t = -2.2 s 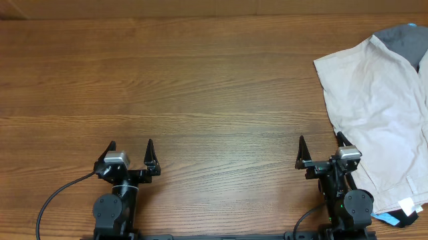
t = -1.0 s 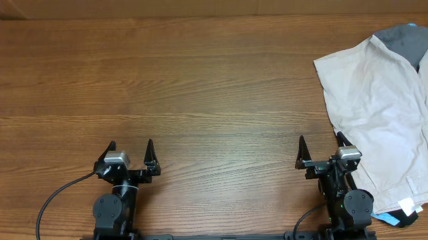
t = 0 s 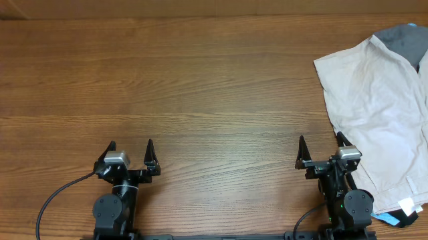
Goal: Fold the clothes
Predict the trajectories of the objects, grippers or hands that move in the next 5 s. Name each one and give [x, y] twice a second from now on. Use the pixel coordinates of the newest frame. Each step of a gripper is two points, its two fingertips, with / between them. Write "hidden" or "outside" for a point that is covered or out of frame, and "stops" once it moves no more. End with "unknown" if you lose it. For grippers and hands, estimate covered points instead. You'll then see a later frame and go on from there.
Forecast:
beige shorts: [383, 120] [383, 120] [383, 120] [383, 120] [383, 120] [383, 120] [383, 120] [383, 120] [365, 110] [347, 100] [332, 93]
robot's left gripper: [115, 142]/[150, 141] [115, 142]/[150, 141] [118, 146]/[151, 143] [116, 134]/[150, 129] [119, 118]/[154, 111] [120, 119]/[155, 112] [120, 119]/[155, 112] [120, 119]/[155, 112] [120, 119]/[155, 112] [120, 117]/[155, 110] [126, 111]/[159, 104]
robot's right gripper: [302, 137]/[337, 133] [302, 137]/[337, 133] [304, 138]/[338, 138] [313, 120]/[349, 126] [307, 87]/[342, 93] [315, 98]/[344, 104] [317, 99]/[338, 103] [327, 103]/[327, 103] [318, 65]/[318, 65] [246, 19]/[246, 19] [282, 49]/[317, 56]

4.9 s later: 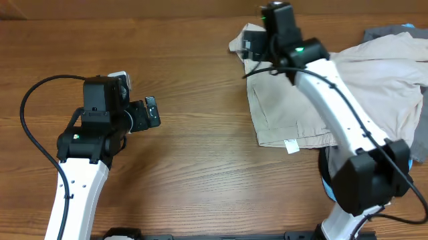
beige shorts: [333, 92] [331, 94] [331, 94] [289, 94] [246, 95] [212, 95] stops
robot's left gripper: [121, 112]/[156, 105] [168, 114]/[200, 112] [239, 133]/[265, 134] [262, 139]/[274, 137] [227, 131]/[227, 131] [89, 95]/[104, 74] [188, 135]/[208, 123] [227, 168]/[248, 159] [195, 172]/[202, 168] [151, 154]/[160, 144] [149, 140]/[162, 123]
robot's right gripper: [254, 44]/[287, 46] [376, 83]/[405, 110] [385, 86]/[412, 115] [384, 86]/[412, 114] [399, 93]/[426, 123] [377, 103]/[403, 129] [336, 96]/[359, 110] [325, 110]/[349, 124] [326, 110]/[351, 125] stops

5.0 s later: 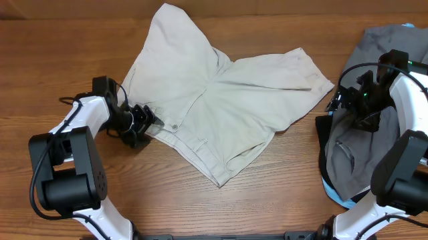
beige shorts: [212, 97] [204, 96] [171, 103] [142, 110] [141, 111] [142, 115] [143, 120] [148, 122] [154, 123] [161, 124] [162, 125]
robot's left gripper: [149, 140]/[162, 123] [145, 119]/[145, 119] [63, 89]/[69, 78] [74, 121]/[98, 96] [116, 164]/[144, 146] [126, 200]/[153, 180] stops
robot's right gripper: [325, 110]/[352, 126] [325, 111]/[352, 127] [325, 111]/[351, 127] [276, 96]/[299, 103] [212, 69]/[232, 73] [176, 74]/[195, 73] [177, 84]/[190, 83] [179, 82]/[186, 82] [175, 88]/[177, 88] [214, 98]/[216, 99] [216, 71]/[223, 73]

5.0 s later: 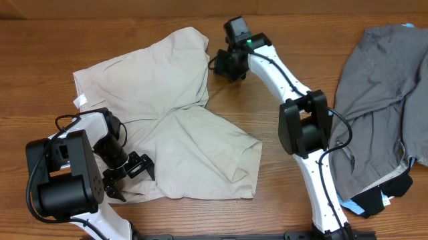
beige shorts: [162, 125] [162, 125] [162, 125] [165, 125] [168, 125] [171, 125] [171, 125] [172, 125] [179, 127] [189, 133] [190, 133]
robot's right gripper: [216, 71]/[223, 73] [202, 69]/[208, 70] [198, 75]/[198, 75] [234, 67]/[238, 68] [258, 66]/[260, 66] [227, 77]/[232, 78] [228, 61]/[236, 64] [228, 61]/[228, 61] [263, 74]/[263, 74] [285, 104]/[287, 104] [289, 101]/[295, 102]

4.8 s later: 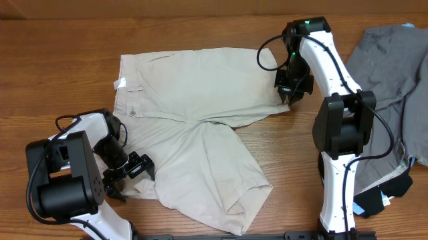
beige shorts: [191, 133] [189, 133] [189, 133] [189, 133] [189, 131] [191, 118] [195, 103] stops
robot's left gripper: [126, 200]/[153, 180] [108, 165]/[136, 145] [100, 145]/[130, 126] [138, 110]/[168, 102] [159, 123]/[186, 118] [165, 98]/[191, 92] [167, 81]/[193, 75] [142, 110]/[174, 104] [127, 118]/[162, 111] [122, 142]/[153, 133] [120, 139]/[151, 129]
robot's right gripper: [285, 103]/[290, 104] [283, 85]/[287, 86] [293, 60]/[298, 62] [254, 108]/[258, 108] [255, 111]/[260, 111] [248, 86]/[256, 87] [279, 55]/[293, 59] [299, 65]/[316, 71] [297, 113]/[317, 121] [247, 157]/[262, 161] [243, 155]/[255, 160]

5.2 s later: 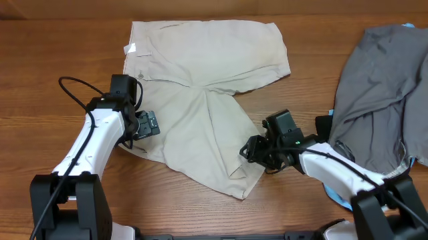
robot's left gripper: [120, 140]/[151, 130] [121, 141]/[151, 131] [120, 141]/[151, 131] [119, 143]/[150, 133] [82, 152]/[109, 129] [97, 156]/[116, 132] [108, 139]/[120, 126] [104, 143]/[121, 127] [111, 135]/[114, 133] [120, 152]/[120, 152] [124, 165]/[125, 164]
robot's right gripper: [241, 153]/[253, 159] [245, 156]/[245, 156] [280, 101]/[281, 102] [297, 103]/[306, 109] [294, 113]/[321, 128] [294, 118]/[321, 133] [294, 123]/[320, 138] [294, 129]/[321, 144] [294, 136]/[322, 152] [267, 165]/[294, 182] [259, 169]/[278, 186]

